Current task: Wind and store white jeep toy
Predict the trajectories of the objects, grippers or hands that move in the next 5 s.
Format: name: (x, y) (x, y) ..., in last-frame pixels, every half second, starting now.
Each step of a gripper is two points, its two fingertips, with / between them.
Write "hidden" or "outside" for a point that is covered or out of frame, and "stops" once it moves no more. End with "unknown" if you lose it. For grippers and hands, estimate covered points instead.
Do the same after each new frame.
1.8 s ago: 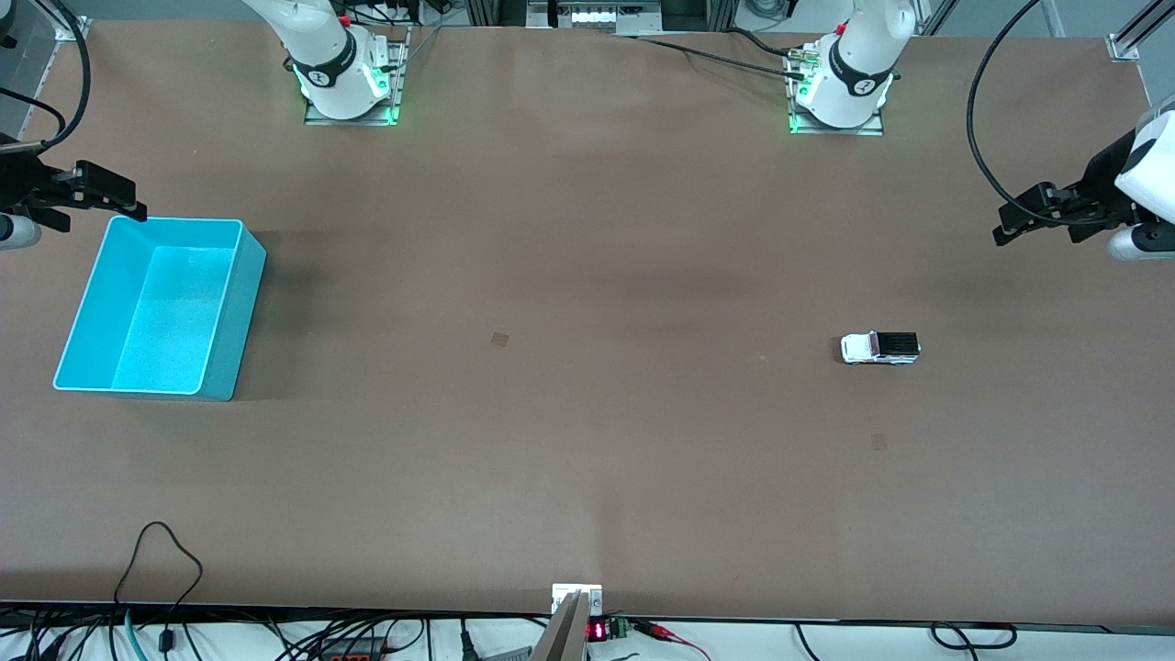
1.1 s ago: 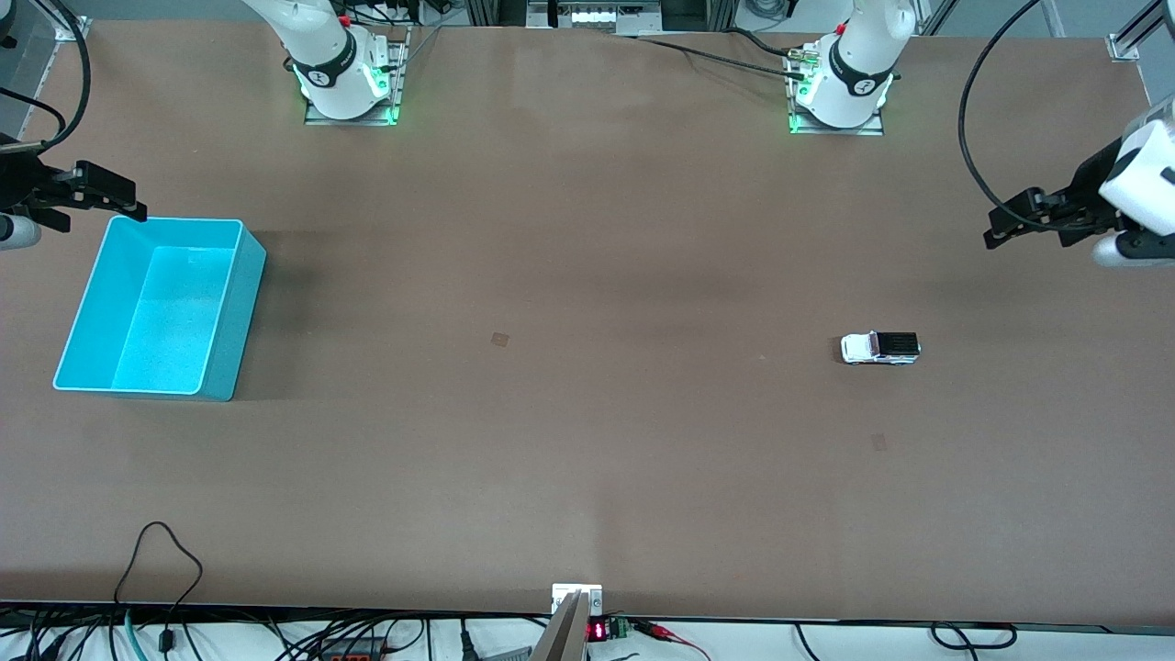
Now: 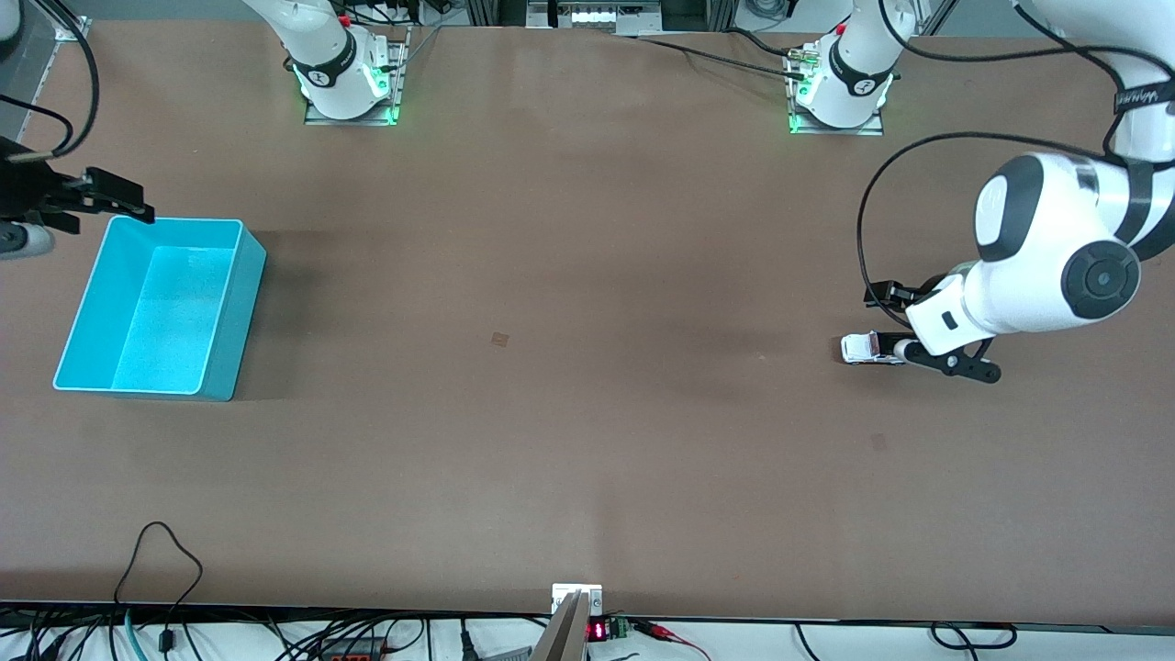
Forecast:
robot's left gripper: (872, 301)/(925, 317) (886, 306)/(923, 344) (892, 320)/(902, 370) (892, 317)/(896, 365) (890, 321)/(895, 368) (888, 320)/(893, 366) (886, 321)/(891, 367) (885, 326)/(889, 365) stops
robot's right gripper: (83, 227)/(151, 217) (130, 224)/(189, 215) (130, 220)/(189, 211) (147, 225)/(204, 216) (167, 218)/(222, 210) (187, 206)/(241, 197) stops

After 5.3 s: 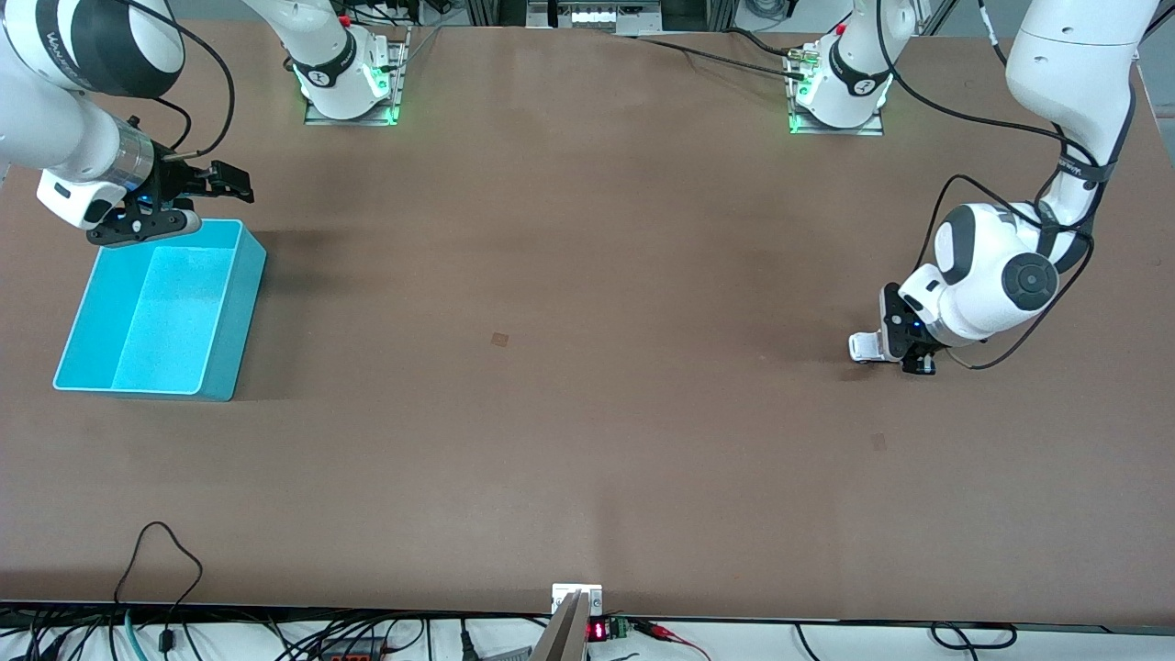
white toy jeep: (887, 347) (892, 347) (898, 347) (910, 347) (923, 346) (936, 345) (950, 345) (967, 345) (981, 345) stops
robot's left gripper: (893, 334)/(895, 358) (897, 334)/(900, 358) (902, 333)/(905, 358) (913, 333)/(917, 357) (929, 333)/(933, 357) (942, 333)/(945, 357) (956, 333)/(959, 357) (972, 333)/(976, 357) (991, 333)/(995, 357) (1004, 332)/(1008, 357) (995, 320)/(998, 366)

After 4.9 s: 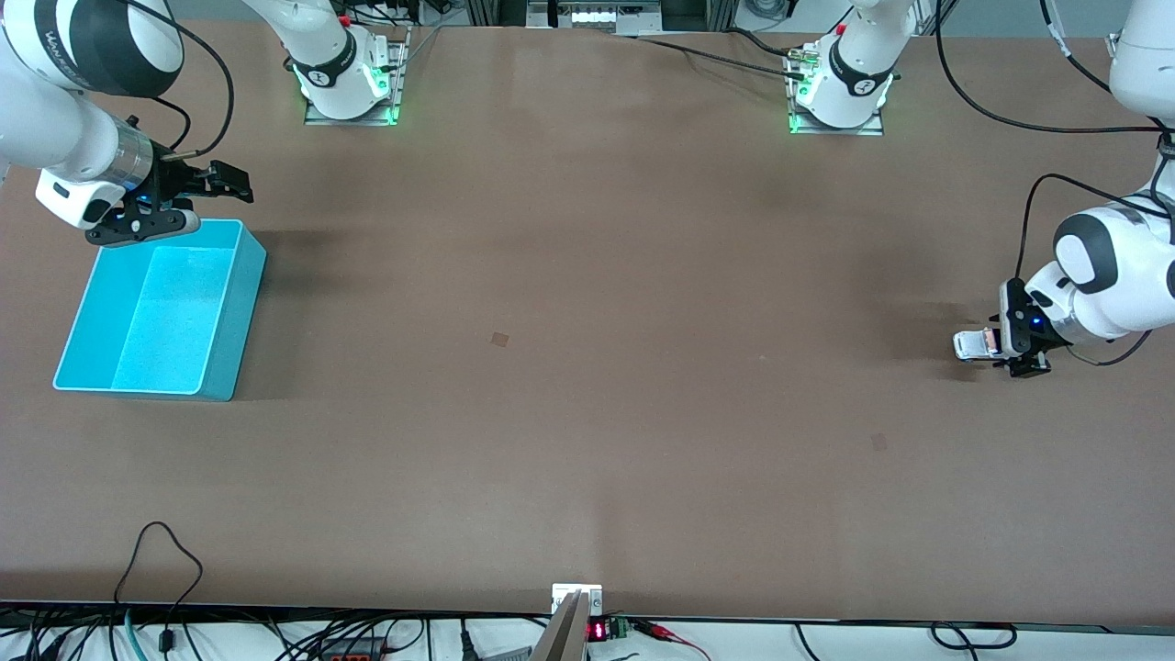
white toy jeep: (991, 343) (949, 344) (861, 345) (741, 345) (600, 345) (457, 345) (334, 343) (291, 343) (277, 343) stops
robot's left gripper: (993, 322)/(996, 363) (1002, 311)/(1002, 360) (970, 318)/(963, 366) (945, 320)/(943, 371) (928, 329)/(951, 381) (926, 342)/(977, 381) (929, 349)/(990, 371) (953, 338)/(1017, 349) (971, 332)/(1038, 335) (1001, 301)/(1070, 298) (1005, 283)/(1076, 282)
robot's right gripper: (192, 208)/(247, 197) (192, 208)/(247, 197) (192, 208)/(247, 197) (192, 208)/(247, 197) (192, 208)/(247, 197) (192, 208)/(247, 197) (192, 209)/(246, 196) (192, 227)/(242, 200) (209, 276)/(240, 229) (252, 316)/(267, 266) (269, 337)/(279, 288)

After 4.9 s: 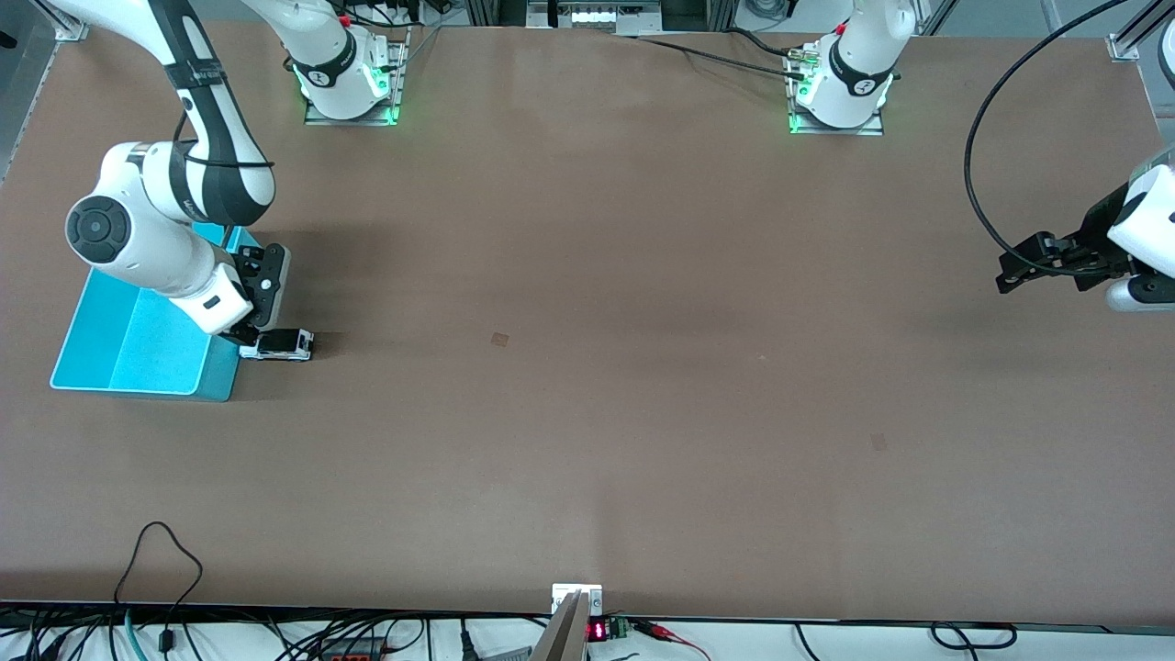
white toy jeep: (277, 343) (277, 343) (277, 343) (277, 343) (277, 343) (277, 343) (314, 335) (336, 311) (237, 294) (178, 278) (175, 293)
robot's left gripper: (1003, 286)/(1073, 284) (1007, 271)/(1079, 269) (1010, 261)/(1082, 258) (1004, 250)/(1074, 247) stops
robot's right gripper: (266, 331)/(278, 282) (270, 355)/(277, 307) (281, 363)/(289, 318) (282, 361)/(289, 316) (283, 359)/(288, 320) (283, 355)/(287, 331) (306, 348)/(317, 324) (329, 321)/(351, 301) (228, 301)/(259, 291) (160, 288)/(191, 285) (156, 302)/(186, 301)

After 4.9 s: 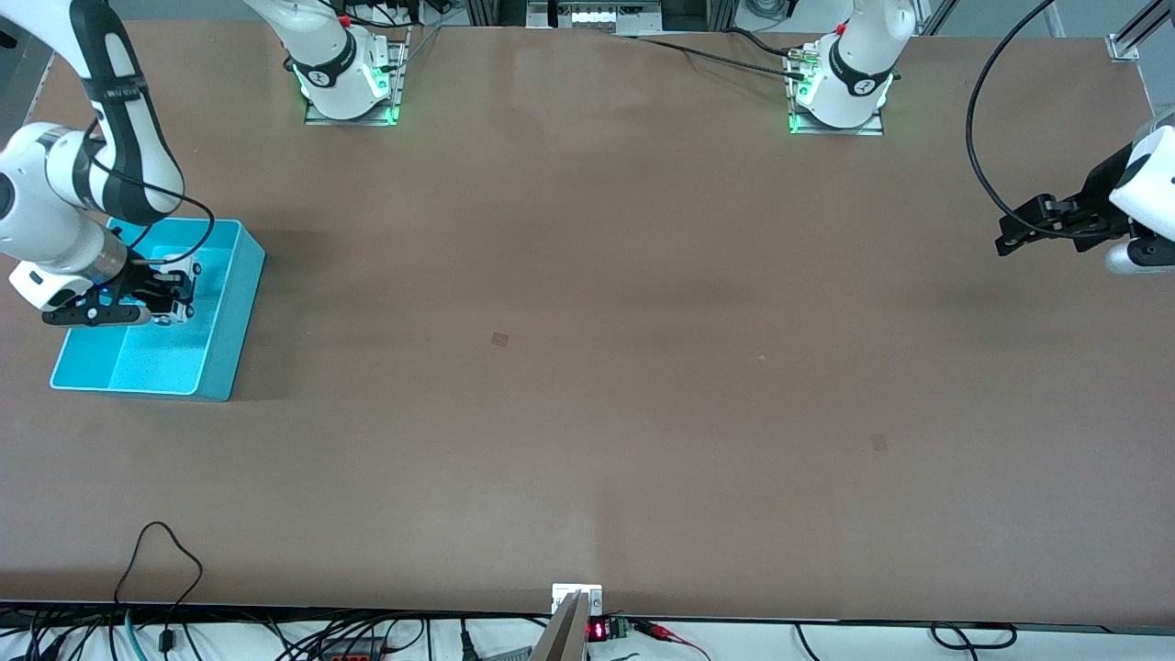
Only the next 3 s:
robot's right gripper: (155, 300)/(185, 299) (161, 306)/(189, 306) (163, 306)/(191, 306) (151, 305)/(198, 305) (126, 300)/(181, 299) (77, 278)/(142, 274) (52, 253)/(127, 242)

